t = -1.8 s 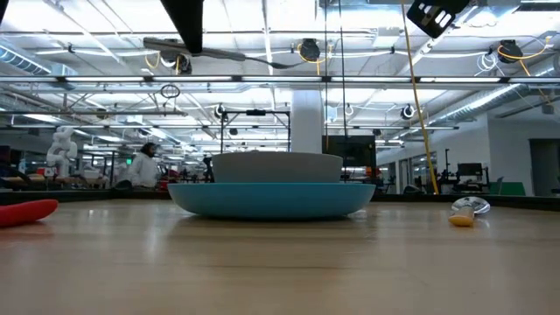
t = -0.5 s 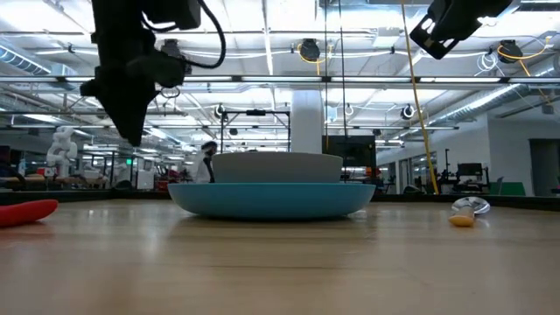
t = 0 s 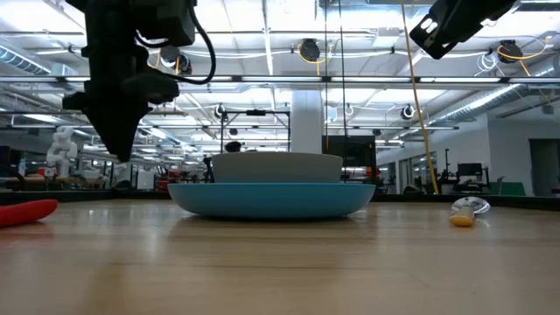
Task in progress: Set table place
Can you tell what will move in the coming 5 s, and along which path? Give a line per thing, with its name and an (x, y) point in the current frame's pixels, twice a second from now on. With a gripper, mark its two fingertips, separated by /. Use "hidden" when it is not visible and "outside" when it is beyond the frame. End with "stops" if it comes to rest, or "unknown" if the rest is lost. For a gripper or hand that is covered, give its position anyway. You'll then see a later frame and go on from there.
fork with pale handle: (128, 156) (130, 154) (128, 155) (129, 172) (130, 189) (130, 201) (130, 204) (130, 207) (130, 207) (134, 207) (136, 207)
robot's left gripper: (123, 162)/(124, 162) (132, 159)/(134, 158) (129, 159)/(132, 158) (127, 174)/(131, 174) (131, 178)/(135, 177) (131, 210)/(135, 209) (128, 212)/(132, 212) (124, 213)/(134, 212) (121, 213)/(135, 212) (129, 212)/(143, 211) (128, 212)/(141, 211)
robot's right gripper: (444, 33)/(438, 39) (456, 45)/(449, 50) (472, 43)/(464, 49) stops

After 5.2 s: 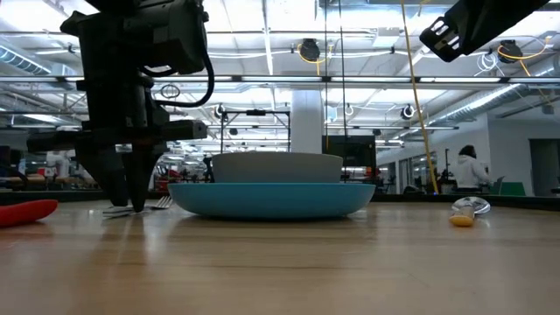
robot's left gripper: (126, 212)/(140, 211) (119, 213)/(133, 213) (119, 213)/(132, 213) (127, 203)/(141, 202) (138, 122)/(150, 122) (140, 45)/(149, 43) (143, 7)/(148, 4) outside outside outside (132, 10)/(131, 9)
robot's right gripper: (473, 44)/(465, 49) (469, 39)/(461, 45) (469, 39)/(461, 45) (467, 37)/(459, 43) (470, 39)/(462, 45) (444, 46)/(439, 52) (406, 52)/(405, 57) (391, 65)/(393, 70) (408, 102)/(413, 105) (422, 128)/(428, 131) (482, 137)/(490, 141)

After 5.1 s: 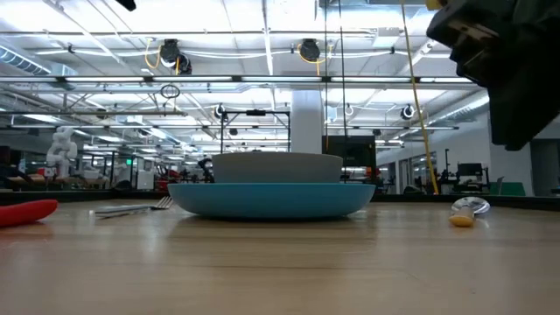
robot's left gripper: (132, 10)/(131, 9) (132, 10)/(131, 9) (132, 10)/(131, 9) (132, 10)/(131, 9) (132, 10)/(131, 9) (132, 10)/(130, 10) (131, 8)/(128, 8) outside stops
robot's right gripper: (498, 147)/(507, 152) (488, 151)/(496, 155) (428, 94)/(434, 102) (410, 81)/(417, 90) (409, 102)/(418, 108) (487, 80)/(500, 81) (459, 157)/(470, 159) (452, 167)/(473, 170) (451, 186)/(476, 188) (452, 204)/(476, 206) (456, 224)/(480, 226)

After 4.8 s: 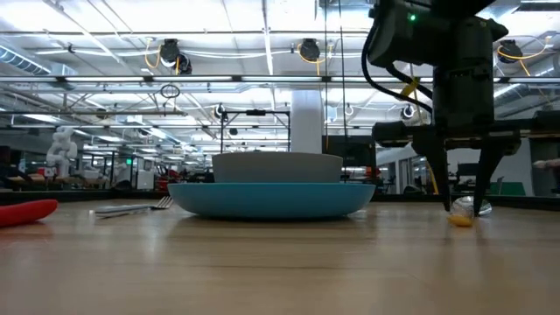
spoon with orange handle: (467, 211) (467, 211) (468, 212) (469, 212) (488, 211) (532, 203) (528, 165) (519, 153) (520, 147) (525, 132) (519, 98)
robot's left gripper: outside outside outside outside outside outside outside outside outside outside (144, 6)/(146, 1)
robot's right gripper: (450, 214)/(473, 216) (454, 225)/(478, 227) (457, 226)/(475, 227) (459, 226)/(474, 227) (481, 220)/(497, 221) (536, 212)/(557, 212) (550, 173)/outside (541, 153)/(556, 153) outside outside outside

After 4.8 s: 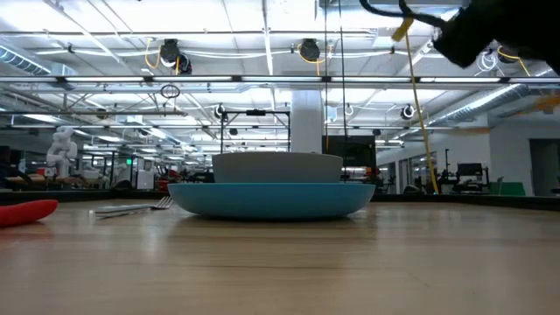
spoon with orange handle: (536, 107) (487, 81) (423, 81) (370, 105) (354, 125) (353, 126) (354, 126) (359, 94) (358, 106) (354, 130) (351, 145)
robot's left gripper: outside (143, 21)/(146, 17) (149, 24)/(153, 19) (150, 26)/(153, 23) stops
robot's right gripper: outside (519, 65)/(519, 68) (443, 87)/(444, 91) (376, 99)/(378, 102) (375, 131)/(376, 133) (377, 125)/(379, 128) (377, 127)/(379, 130) (377, 101)/(380, 105) (380, 87)/(382, 91) (373, 123)/(376, 126) (371, 145)/(374, 147)

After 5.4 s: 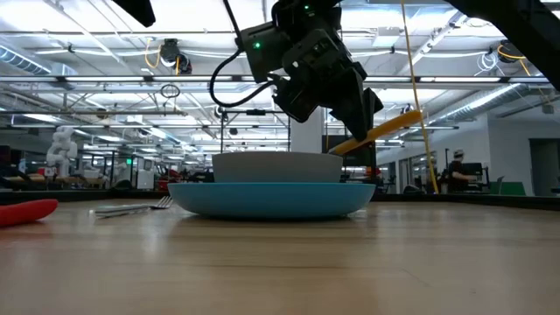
spoon with orange handle: (350, 145) (350, 145) (351, 143) (350, 141) (346, 144) (342, 147) (341, 150) (340, 152) (339, 154) (316, 151) (316, 151)
robot's right gripper: (371, 144)/(373, 146) (372, 143)/(375, 145) (373, 142)/(376, 144) (373, 137)/(378, 141) (372, 137)/(378, 141) (360, 143)/(366, 147) (362, 143)/(367, 147) (360, 144)/(365, 147) (351, 139)/(360, 145) (355, 123)/(366, 130) (376, 33)/(384, 44)

